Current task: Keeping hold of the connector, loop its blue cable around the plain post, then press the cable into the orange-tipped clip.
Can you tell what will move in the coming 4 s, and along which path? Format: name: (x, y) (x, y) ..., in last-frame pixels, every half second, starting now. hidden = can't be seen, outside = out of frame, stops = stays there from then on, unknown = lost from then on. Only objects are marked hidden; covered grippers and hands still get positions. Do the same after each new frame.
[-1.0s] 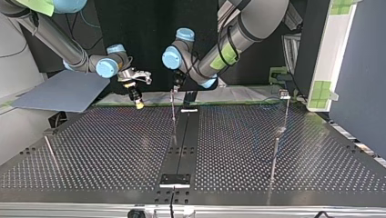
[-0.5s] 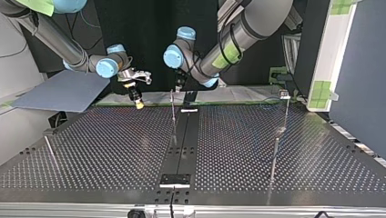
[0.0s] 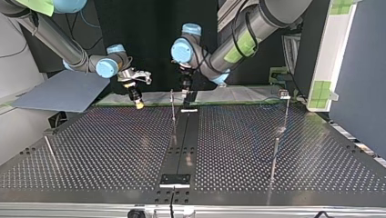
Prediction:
robot's left gripper: (185, 94) (184, 93) (187, 91) (193, 88) stops

